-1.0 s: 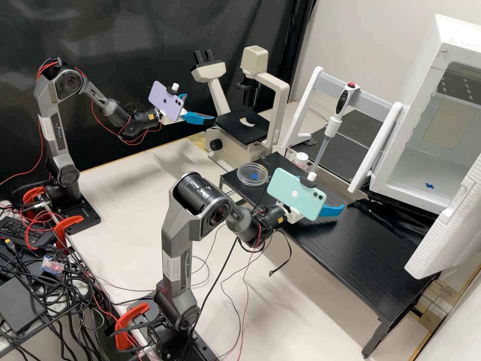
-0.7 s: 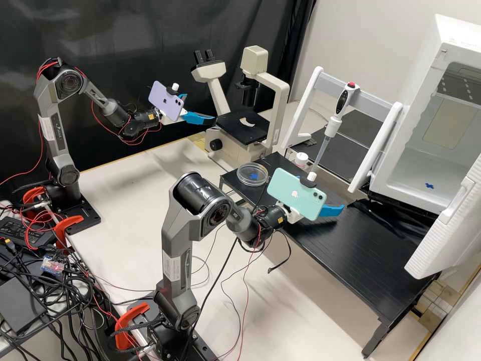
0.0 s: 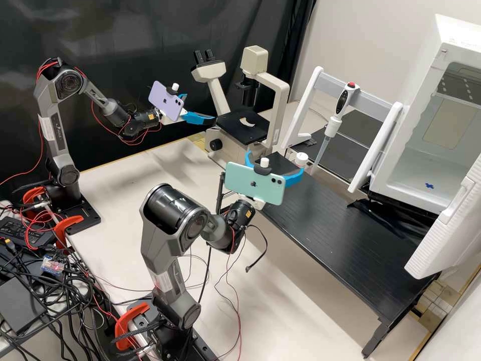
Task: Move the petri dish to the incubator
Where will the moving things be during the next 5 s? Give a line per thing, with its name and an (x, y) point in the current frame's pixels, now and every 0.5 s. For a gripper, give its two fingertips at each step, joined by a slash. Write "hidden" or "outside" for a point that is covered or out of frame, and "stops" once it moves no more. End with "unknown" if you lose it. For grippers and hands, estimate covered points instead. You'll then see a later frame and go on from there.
clear petri dish: (253, 174) (253, 174) (253, 174) (253, 174) (253, 174) (256, 173) (284, 180) (348, 201) hidden hidden (433, 180)
robot's right gripper: (301, 174)/(255, 157) (275, 178)/(230, 168) (266, 179)/(238, 171) (271, 179)/(243, 171) (272, 180)/(244, 171) (275, 181)/(247, 172) (293, 185)/(265, 175) (362, 215)/(335, 193) (422, 216)/(392, 191) (452, 199)/(423, 176) (459, 190)/(431, 168)

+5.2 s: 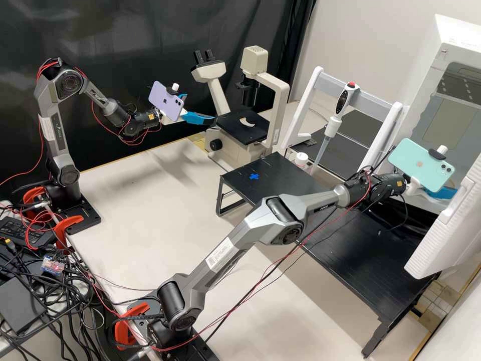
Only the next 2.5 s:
robot's right gripper: (456, 191)/(429, 170) (456, 198)/(414, 167) (451, 207)/(410, 176) (446, 213)/(406, 180) (420, 214)/(380, 177) (366, 192)/(322, 158)

